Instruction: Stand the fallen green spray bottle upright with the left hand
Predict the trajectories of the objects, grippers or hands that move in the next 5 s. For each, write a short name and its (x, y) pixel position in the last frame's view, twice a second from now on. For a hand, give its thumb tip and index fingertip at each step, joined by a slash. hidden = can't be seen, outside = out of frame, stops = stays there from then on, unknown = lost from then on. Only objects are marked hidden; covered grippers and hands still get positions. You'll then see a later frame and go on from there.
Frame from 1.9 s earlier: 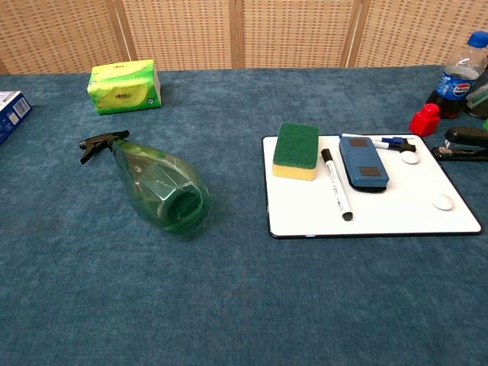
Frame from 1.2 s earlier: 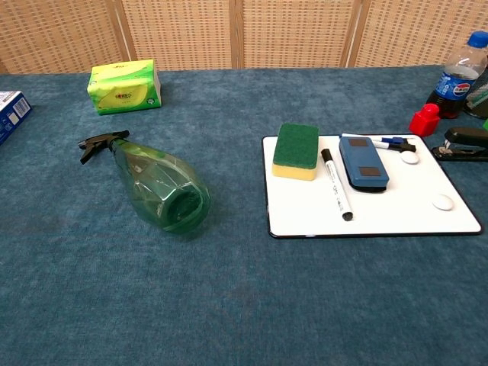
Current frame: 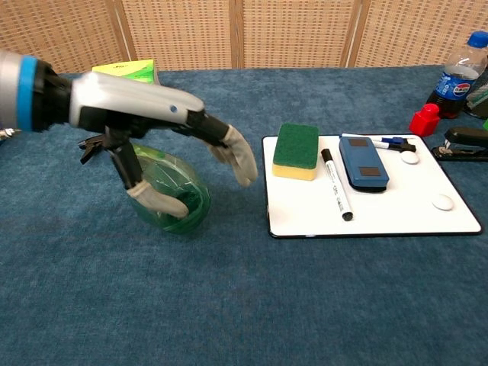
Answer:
green spray bottle: (156, 183) (155, 182) (149, 174) (155, 169) (155, 168) (157, 161) (155, 153) stops
left robot hand: (185, 212)/(248, 184) (174, 242)/(231, 219) (117, 263)/(180, 242) (64, 265)/(146, 248) (91, 252)/(168, 234) (91, 249)/(150, 229) (60, 225)/(111, 205) (25, 191)/(86, 178) (27, 80)/(89, 84) (70, 63)/(95, 59) (143, 95)/(142, 84)

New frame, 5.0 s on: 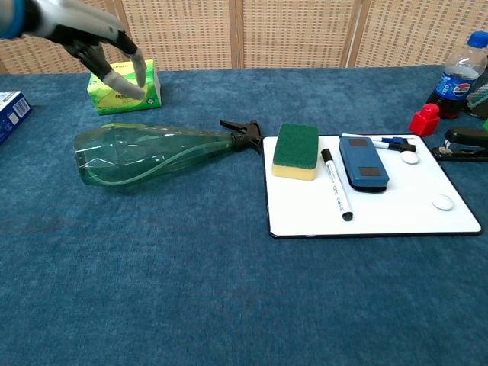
green spray bottle: (152, 153) (152, 153) (152, 153) (152, 153) (143, 155) (130, 156) (133, 142) (124, 106) (99, 76) (89, 93) (91, 122)
left robot hand: (143, 95)/(142, 84) (193, 127)/(189, 106) (213, 143)/(208, 117) (229, 158)/(222, 132) (220, 167)/(224, 136) (207, 156)/(217, 133) (209, 124)/(216, 99) (178, 46)/(173, 20) outside (75, 6)/(69, 0) (81, 40)/(82, 11)

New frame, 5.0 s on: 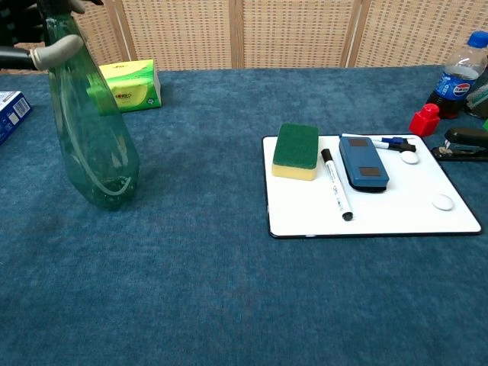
green spray bottle: (91, 122) (88, 130) (81, 129) (73, 127) (71, 125) (69, 122) (77, 121) stops
left robot hand: (81, 40)/(82, 11) (71, 49)/(75, 22) (42, 30)/(68, 17) (2, 17)/(48, 14) (0, 19)/(44, 7) (0, 19)/(35, 4) (0, 34)/(22, 14) outside outside outside outside

